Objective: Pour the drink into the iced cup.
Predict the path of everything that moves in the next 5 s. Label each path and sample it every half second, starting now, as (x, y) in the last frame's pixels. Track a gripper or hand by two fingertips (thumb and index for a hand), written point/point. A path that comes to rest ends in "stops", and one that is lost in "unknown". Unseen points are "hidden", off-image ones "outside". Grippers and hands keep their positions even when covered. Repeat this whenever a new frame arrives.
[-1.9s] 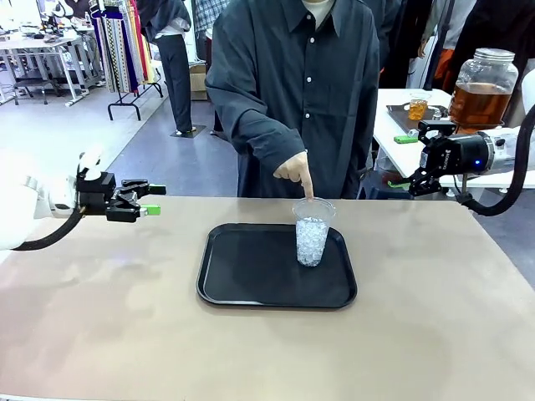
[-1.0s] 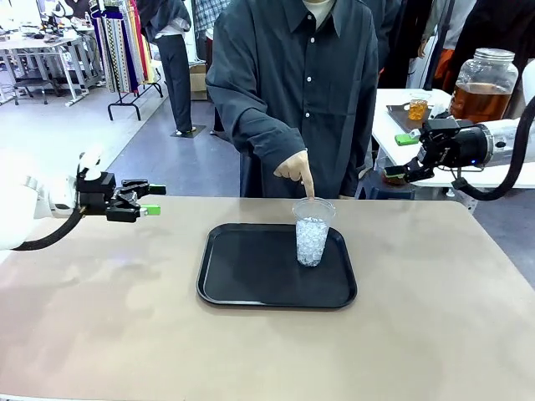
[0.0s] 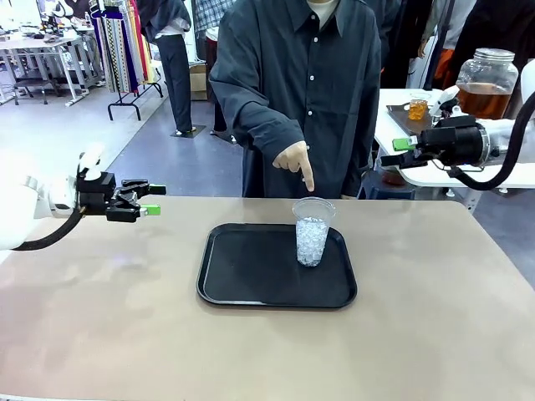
hand on the left: (302, 169)/(311, 190) (302, 169)/(311, 191) (302, 170)/(311, 192) (301, 171)/(310, 192) (299, 172)/(307, 193) (286, 166)/(290, 184) (266, 156)/(265, 168) (254, 150)/(249, 159) outside outside outside
robot's right gripper: (380, 161)/(392, 146) (375, 178)/(385, 191) (369, 189)/(374, 210) (369, 190)/(375, 211) (351, 205)/(357, 230) (337, 222)/(344, 246) (326, 222)/(334, 247) (316, 225)/(324, 250) (306, 227)/(313, 252) (298, 221)/(303, 243) (292, 224)/(296, 240)

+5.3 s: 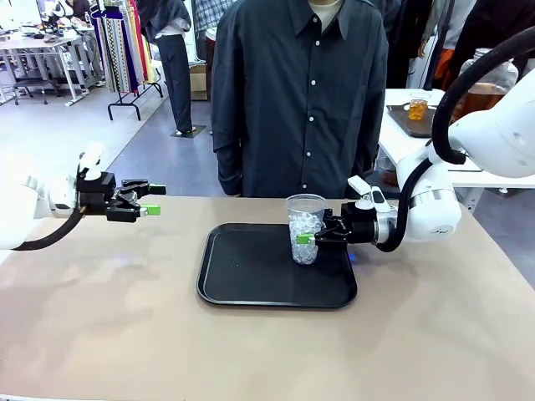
clear plastic cup with ice: (305, 228) (308, 198) (308, 181) (308, 163) (309, 160) stops
hand on the left: outside outside outside (271, 163)/(264, 170) (296, 147)/(281, 159) (329, 126)/(303, 145) (326, 129)/(311, 140) (326, 129)/(313, 140) (324, 131)/(311, 141) stops
robot's right gripper: (290, 225)/(294, 239) (293, 189)/(296, 204) (292, 152)/(295, 165) (293, 156)/(297, 169) (293, 155)/(297, 169) (293, 155)/(297, 169) (293, 155)/(297, 168) (293, 154)/(297, 168) (299, 153)/(304, 170) (324, 159)/(329, 177) (350, 189)/(358, 212)

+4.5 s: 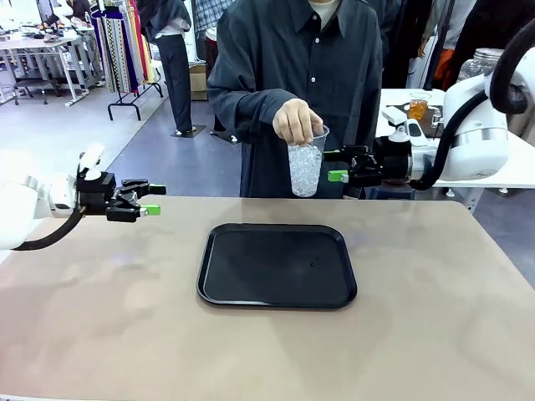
clear plastic cup with ice: (306, 160) (306, 160) (306, 160) (303, 159) (339, 150) (373, 145) (406, 141) (419, 140) (423, 140) stops
hand on the left: (322, 132)/(309, 141) (321, 132)/(311, 139) (321, 132)/(313, 136) (318, 131)/(314, 135) (364, 128)/(356, 137) (401, 123)/(399, 128) (438, 118)/(442, 119) (447, 110)/(453, 109) (451, 106)/(457, 103) (455, 109)/(461, 104) (455, 109)/(462, 104)
hand on the right: (344, 198)/(349, 203) (344, 198)/(349, 203) (344, 197)/(349, 203) (341, 195)/(347, 202) (356, 142)/(357, 156) outside outside outside outside outside outside
robot's right gripper: (324, 159)/(329, 177) (350, 189)/(358, 212) (367, 200)/(374, 225) stops

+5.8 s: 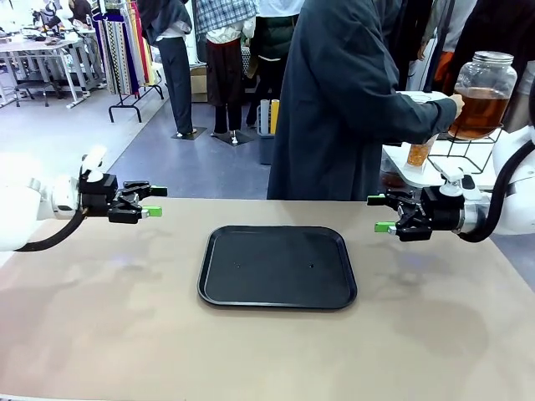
clear plastic cup with ice: (423, 140) (423, 140) (423, 140) (423, 140) (420, 140) (407, 139) (399, 133) (415, 127) (431, 120) (434, 119) (435, 119)
hand on the left: (456, 109)/(462, 105) (455, 109)/(462, 104) (455, 109)/(462, 104) (451, 110)/(457, 104) (446, 115)/(453, 107) (447, 118)/(458, 109) (441, 124)/(450, 116) (413, 137)/(420, 135) (386, 149)/(391, 155) (372, 159)/(375, 167) (361, 168)/(362, 177)

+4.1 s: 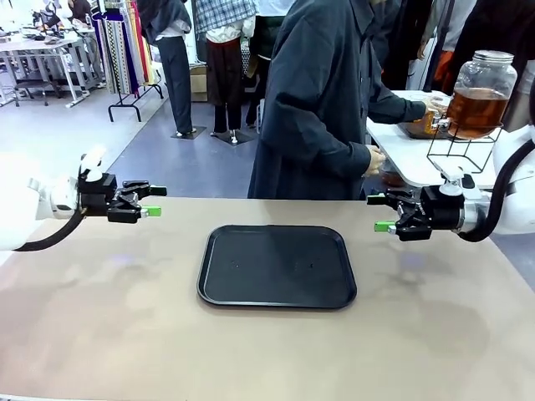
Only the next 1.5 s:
hand on the left: (380, 152)/(385, 159) (370, 161)/(373, 169) (359, 169)/(360, 179) (350, 176)/(349, 187)

